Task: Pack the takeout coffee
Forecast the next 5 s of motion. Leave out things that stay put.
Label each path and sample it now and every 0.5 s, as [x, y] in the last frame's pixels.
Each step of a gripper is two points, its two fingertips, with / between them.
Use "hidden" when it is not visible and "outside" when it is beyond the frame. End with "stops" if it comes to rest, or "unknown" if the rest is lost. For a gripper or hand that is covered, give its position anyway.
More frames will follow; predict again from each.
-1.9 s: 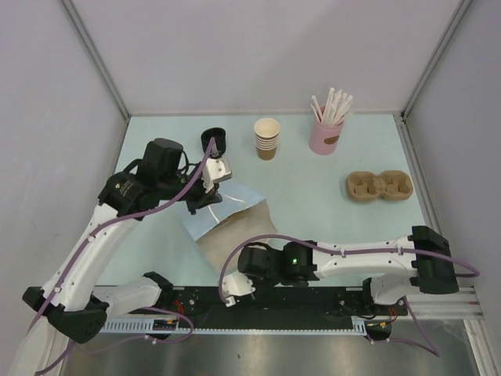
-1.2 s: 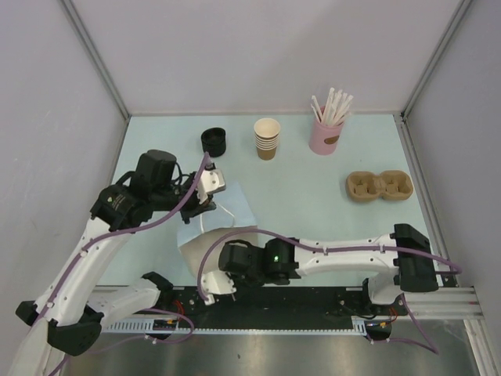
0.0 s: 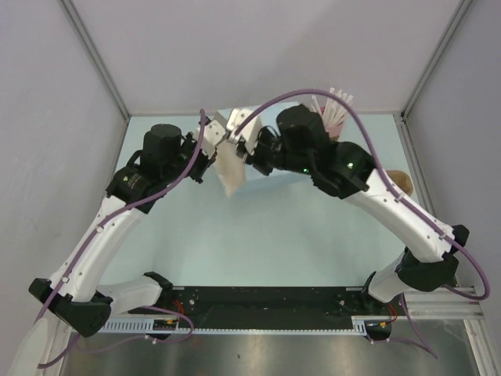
light blue paper bag: [262, 153] [243, 175] [224, 198] [225, 210] [233, 216] [230, 209] [232, 196] [248, 195] [271, 182] [247, 189] [219, 190]
brown cardboard cup carrier: hidden hidden [213, 215] [221, 209] [227, 207] [226, 205] [225, 201] hidden hidden [246, 199] [214, 197]
robot's left gripper: [215, 159]/[215, 159] [209, 149]/[209, 149] [206, 145]/[206, 145] [217, 150]/[217, 150] [222, 192]/[222, 192] [226, 198]/[226, 198] [208, 160]/[208, 160] [209, 159]/[209, 159] [209, 159]/[209, 159] [208, 161]/[208, 161] [199, 133]/[199, 133]
robot's right gripper: [240, 151]/[240, 151] [254, 175]/[254, 175] [270, 218]/[270, 218] [274, 258]/[274, 258] [269, 269]/[269, 269] [276, 275]/[276, 275] [264, 183]/[264, 183] [261, 154]/[261, 154] [265, 127]/[265, 127] [257, 177]/[257, 177] [261, 184]/[261, 184]

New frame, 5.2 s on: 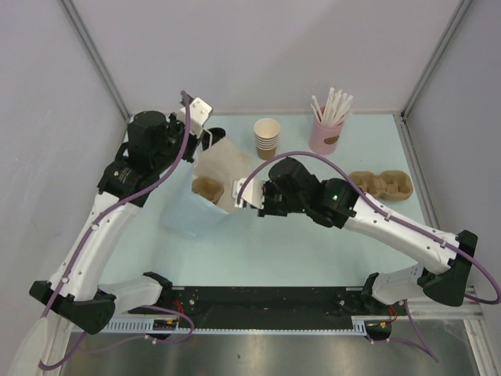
light blue paper bag: [211, 190] [217, 215] [215, 222] [229, 217] [242, 212] [256, 207] [256, 207] [254, 208] [208, 188] [220, 190] [223, 200]
brown cardboard cup carrier: [203, 196] [211, 204] hidden hidden hidden hidden hidden hidden [213, 200] [212, 191] [215, 193]
robot's left gripper: [201, 133]/[201, 133] [221, 166]/[221, 166] [217, 197]/[217, 197] [211, 178]/[211, 178] [199, 146]/[199, 146] [196, 148]/[196, 148] [197, 149]/[197, 149] [197, 149]/[197, 149] [187, 133]/[187, 133] [198, 136]/[198, 136] [209, 148]/[209, 148]
robot's right gripper: [261, 200]/[261, 200] [267, 262]/[267, 262] [259, 275]/[259, 275] [259, 251]/[259, 251] [258, 195]/[258, 195] [254, 131]/[254, 131] [248, 140]/[248, 140] [243, 145]/[243, 145] [245, 168]/[245, 168] [259, 226]/[259, 226] [259, 241]/[259, 241]

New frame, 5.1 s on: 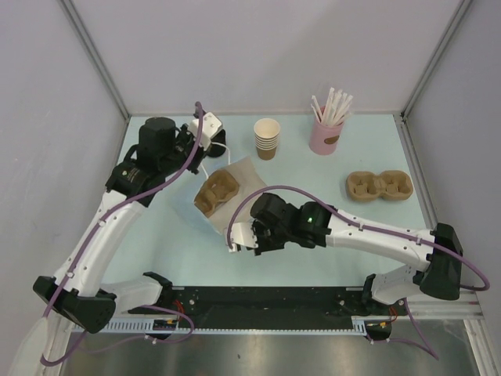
light blue paper bag: [223, 201] [225, 210] [227, 218] [226, 218] [221, 216] [218, 213] [217, 213] [218, 209] [218, 209] [218, 204] [218, 194]
brown cardboard cup carrier: [215, 193] [218, 200] [220, 204] [216, 210] [216, 208] hidden hidden hidden hidden hidden hidden
robot's left gripper: [209, 149]/[209, 149] [217, 167]/[217, 167] [215, 188]/[215, 188] [208, 200]/[208, 200] [212, 198]/[212, 198] [212, 200]/[212, 200] [214, 199]/[214, 199] stops
robot's right gripper: [260, 241]/[260, 241] [258, 255]/[258, 255] [254, 272]/[254, 272] [258, 265]/[258, 265] [259, 254]/[255, 236] [245, 246]/[243, 238] [241, 244]/[238, 237] [237, 239]/[233, 232] [233, 215]/[232, 214] [230, 216]/[230, 216] [229, 195]/[229, 195]

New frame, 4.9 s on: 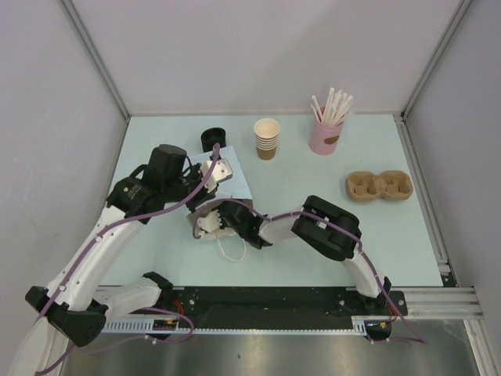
light blue paper bag: [218, 194] [218, 194] [216, 193] [214, 192] [213, 189] [211, 187] [210, 188] [217, 187] [212, 201] [216, 201] [224, 197]
robot's left gripper: [215, 196]/[215, 196] [213, 196]/[213, 196] [213, 196]/[213, 196] [212, 195]/[212, 195] [210, 196]/[210, 196] [209, 195]/[209, 195] [209, 196]/[209, 196] [209, 193]/[209, 193] [207, 196]/[207, 196] [203, 202]/[203, 202] [204, 181]/[204, 181]
robot's right gripper: [229, 196]/[229, 196] [224, 188]/[224, 188] [216, 176]/[216, 176] [218, 185]/[220, 167] [222, 186]/[223, 172] [219, 169]/[219, 165] [218, 179]/[218, 169] [211, 185]/[212, 174] [212, 184]/[213, 175] [220, 189]/[219, 175] [239, 204]/[242, 180]

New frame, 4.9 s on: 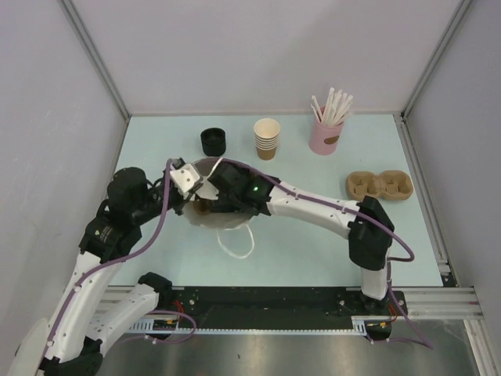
light blue paper bag: [223, 196] [231, 202] [231, 206] [227, 207] [232, 210] [236, 212] [249, 204] [293, 164] [277, 201] [248, 199] [240, 193]
brown cardboard cup carrier: [219, 204] [230, 215] [229, 220] [225, 220] [232, 222] [237, 226] [246, 212] hidden hidden [230, 197] [239, 193]
robot's left gripper: [201, 183]/[201, 183] [210, 181]/[210, 181] [207, 186]/[209, 191] [203, 185]/[212, 203] [190, 171]/[207, 199] [178, 162]/[200, 187] [178, 146]/[203, 171] [188, 156]/[210, 177] [183, 153]/[206, 175] [171, 159]/[196, 182] [157, 161]/[184, 182]
robot's right gripper: [233, 199]/[235, 175] [247, 221]/[250, 197] [242, 228]/[245, 201] [237, 233]/[241, 207] [239, 232]/[243, 207] [238, 229]/[242, 203] [233, 200]/[241, 171] [261, 173]/[273, 136] [237, 175]/[247, 142] [205, 192]/[212, 161] [196, 208]/[201, 176]

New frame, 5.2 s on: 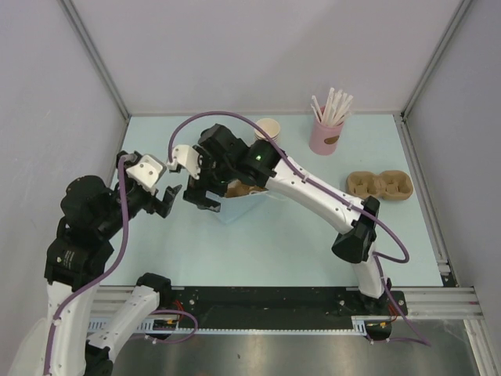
light blue paper bag: [243, 192] [247, 188] [252, 177] [260, 168] [265, 168] [266, 167] [264, 166] [272, 173] [281, 177] [291, 178] [297, 179]
brown cardboard cup carrier: [243, 191] [250, 189] [251, 185] [258, 181] hidden [265, 183] hidden hidden hidden [295, 189] [295, 189]
robot's left gripper: [153, 162]/[181, 183] [157, 165]/[183, 186] [158, 166]/[185, 186] [160, 167]/[186, 187] [162, 168]/[188, 188] [162, 168]/[188, 188] [162, 168]/[188, 188] [163, 169]/[188, 189] [163, 170]/[188, 190] [160, 149]/[188, 172] [172, 144]/[197, 168]
robot's right gripper: [200, 206]/[205, 176] [213, 187]/[221, 158] [218, 172]/[231, 145] [222, 155]/[238, 131] [227, 144]/[247, 123] [230, 148]/[250, 127] [238, 160]/[256, 138] [242, 159]/[259, 137] [246, 157]/[260, 134] [261, 149]/[282, 129] [254, 138]/[275, 118]

